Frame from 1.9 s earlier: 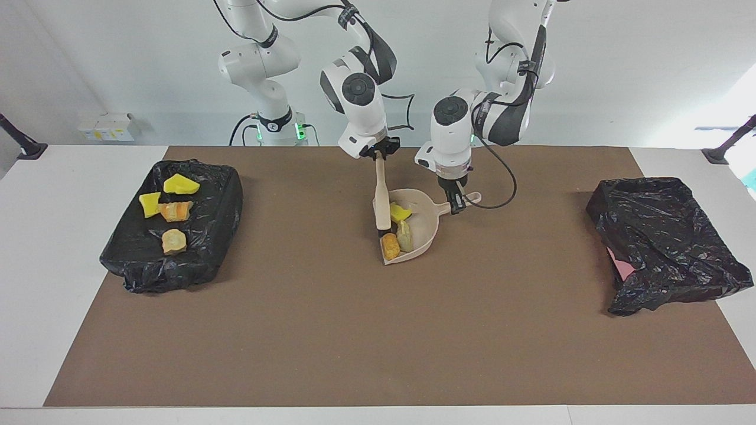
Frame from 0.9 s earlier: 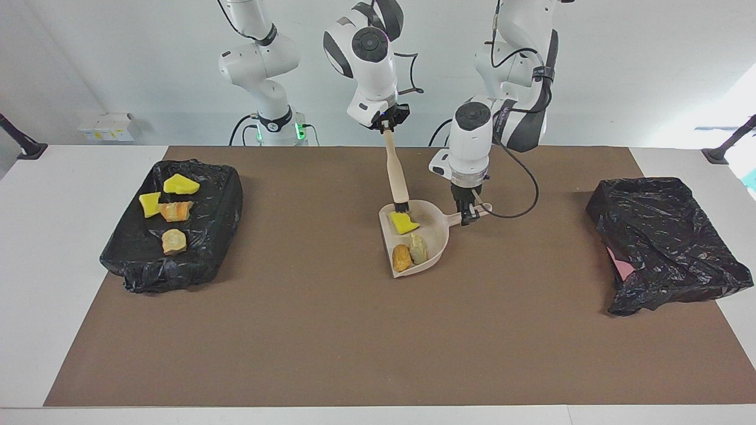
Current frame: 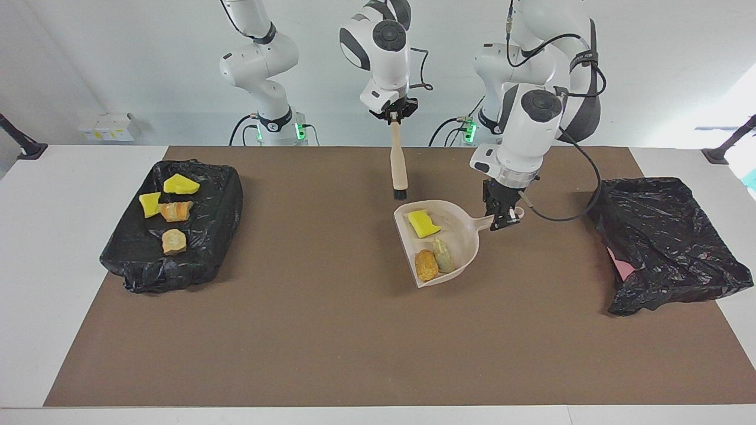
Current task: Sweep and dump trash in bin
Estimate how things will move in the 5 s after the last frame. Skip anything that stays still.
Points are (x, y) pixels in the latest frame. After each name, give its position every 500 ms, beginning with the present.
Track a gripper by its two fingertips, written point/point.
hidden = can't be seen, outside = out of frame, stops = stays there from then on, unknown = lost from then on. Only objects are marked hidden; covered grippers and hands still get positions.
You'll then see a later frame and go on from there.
wooden-handled brush: (398, 159) (413, 156) (417, 161) stops
beige dustpan: (441, 238) (481, 236) (534, 224) (590, 207) (646, 202) (697, 205) (715, 210) (719, 210) (725, 205) (716, 203) (721, 200)
yellow sponge piece: (423, 223) (463, 219) (515, 205) (568, 188) (622, 184) (670, 189) (687, 195) (688, 197) (694, 195) (659, 211) (640, 212)
orange-brown food piece: (426, 266) (470, 265) (524, 250) (586, 233) (645, 228) (691, 231) (681, 247) (651, 261) stops
pale yellow food piece: (443, 255) (485, 254) (538, 241) (597, 225) (655, 220) (707, 222) (703, 230) (673, 240) (660, 245) stops
robot's left gripper: (490, 220)/(495, 229) (532, 220)/(538, 230) (581, 213)/(587, 223) (634, 193)/(642, 203) (695, 177)/(705, 186) outside outside outside outside outside outside
robot's right gripper: (390, 123)/(399, 122) (405, 123)/(413, 123) (411, 130)/(419, 129) (410, 133)/(417, 132) (408, 135)/(427, 135) (376, 120)/(399, 120) (306, 117)/(341, 115) (251, 124)/(290, 129) (217, 142)/(258, 147) (219, 141)/(260, 146) (212, 141)/(252, 147)

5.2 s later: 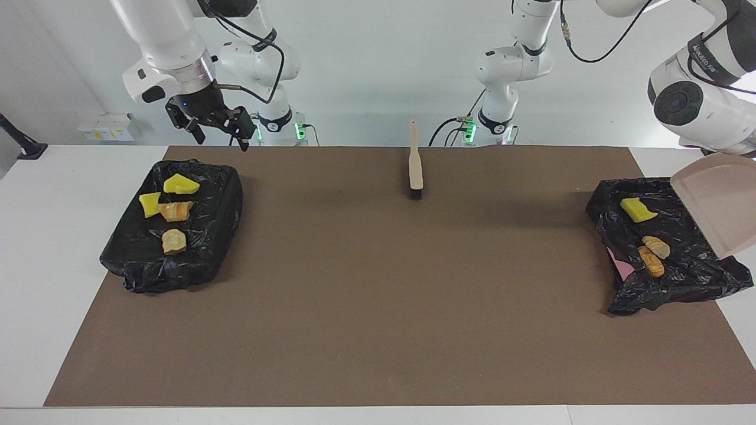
beige dustpan: (725, 198) (688, 204) (623, 219) (574, 228) (530, 235) (473, 242) (432, 262) stops
robot's left gripper: outside (739, 150)/(753, 158) (651, 163)/(666, 168) (584, 174)/(598, 177) (530, 183)/(543, 185) (472, 193)/(484, 194) (429, 217)/(440, 218) (423, 220)/(441, 221) (457, 226)/(492, 225) (524, 222)/(561, 220) (586, 202)/(626, 201)
robot's right gripper: (204, 141)/(244, 148) (202, 141)/(243, 148) (188, 142)/(228, 149) (190, 142)/(230, 149) (193, 142)/(234, 148) (190, 141)/(231, 148) (188, 139)/(229, 146) stops

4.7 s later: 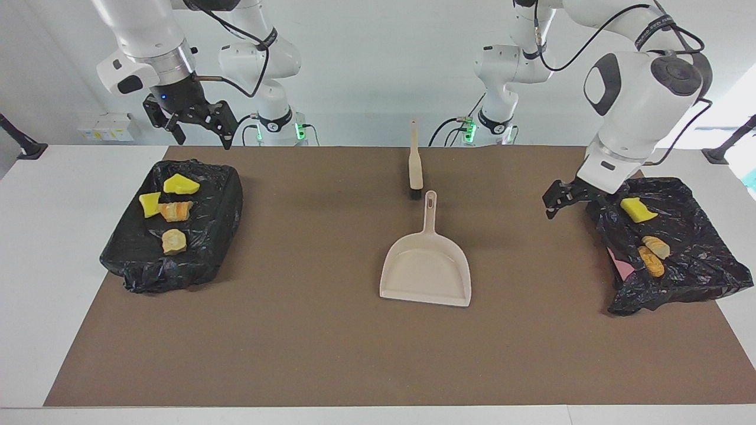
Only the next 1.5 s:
robot's left gripper: (550, 216)/(588, 214) (609, 193)/(647, 192) (603, 178)/(643, 177) (603, 158)/(643, 156)

